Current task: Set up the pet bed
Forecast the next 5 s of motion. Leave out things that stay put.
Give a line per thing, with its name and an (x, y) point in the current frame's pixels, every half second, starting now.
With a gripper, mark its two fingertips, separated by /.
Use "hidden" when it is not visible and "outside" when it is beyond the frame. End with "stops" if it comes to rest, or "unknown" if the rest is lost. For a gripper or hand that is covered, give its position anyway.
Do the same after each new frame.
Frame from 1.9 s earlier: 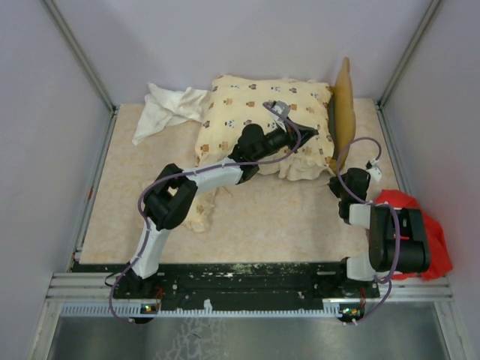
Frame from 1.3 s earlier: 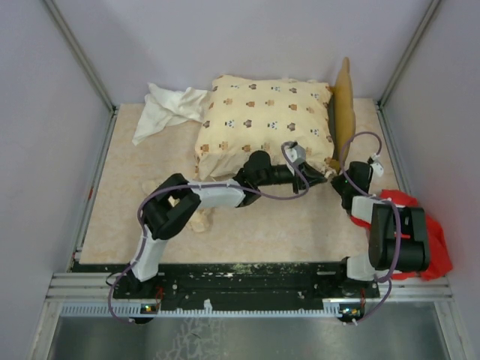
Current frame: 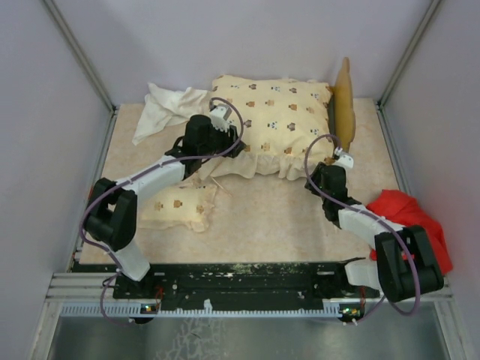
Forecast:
robot's left gripper: (236, 143)/(246, 146) (230, 141)/(240, 143) (227, 144)/(237, 146) (222, 139)/(231, 141) (221, 160)/(226, 161) (219, 159)/(224, 160) (196, 135)/(209, 136) (203, 148)/(211, 148) (180, 152)/(193, 145) (164, 199)/(173, 185) (173, 209)/(173, 209)
robot's right gripper: (309, 178)/(319, 181) (315, 167)/(315, 167) (323, 186)/(325, 187) (320, 161)/(331, 164) (327, 167)/(328, 167) (340, 164)/(340, 164) (325, 152)/(341, 155) (306, 153)/(327, 156) (311, 148)/(336, 155) (306, 150)/(328, 155) (293, 158)/(309, 160)

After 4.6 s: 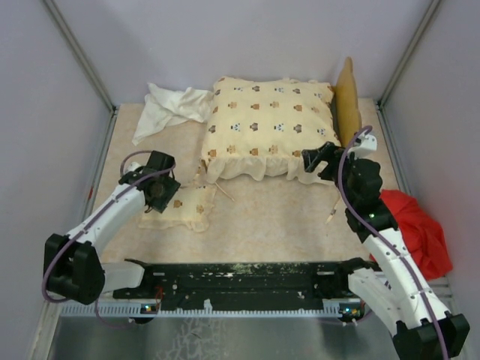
small cream paw-print pillow: (178, 206) (177, 206) (183, 155) (220, 96) (279, 96) (290, 103) (289, 107) (290, 110) (294, 111) (305, 109) (315, 109)
robot's left gripper: (166, 205)/(175, 190) (173, 208)/(173, 208) (177, 158)/(177, 158) (209, 102)/(209, 102) (266, 102)/(266, 102) (267, 104)/(276, 106) (234, 99)/(255, 104) (209, 156)/(229, 164) (203, 164)/(224, 173) (196, 164)/(218, 172) (195, 164)/(218, 172)
robot's right gripper: (304, 151)/(326, 155) (290, 160)/(306, 162) (285, 163)/(301, 163) (290, 156)/(307, 156) (295, 155)/(313, 156) (295, 157)/(313, 158) (291, 138)/(310, 136) (282, 116)/(305, 113) (290, 113)/(291, 113) (329, 93)/(330, 93) (325, 109)/(325, 109)

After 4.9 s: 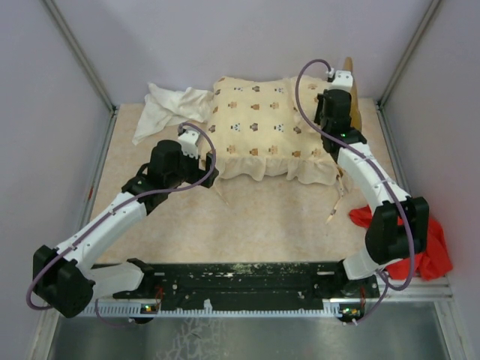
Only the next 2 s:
robot's left gripper: (195, 164)/(218, 172) (195, 166)/(218, 174) (194, 166)/(217, 174) (191, 151)/(215, 157) (179, 138)/(204, 146)
robot's right gripper: (324, 107)/(324, 107) (325, 107)/(325, 107) (313, 109)/(332, 111) (306, 121)/(330, 123) (302, 160)/(324, 161)

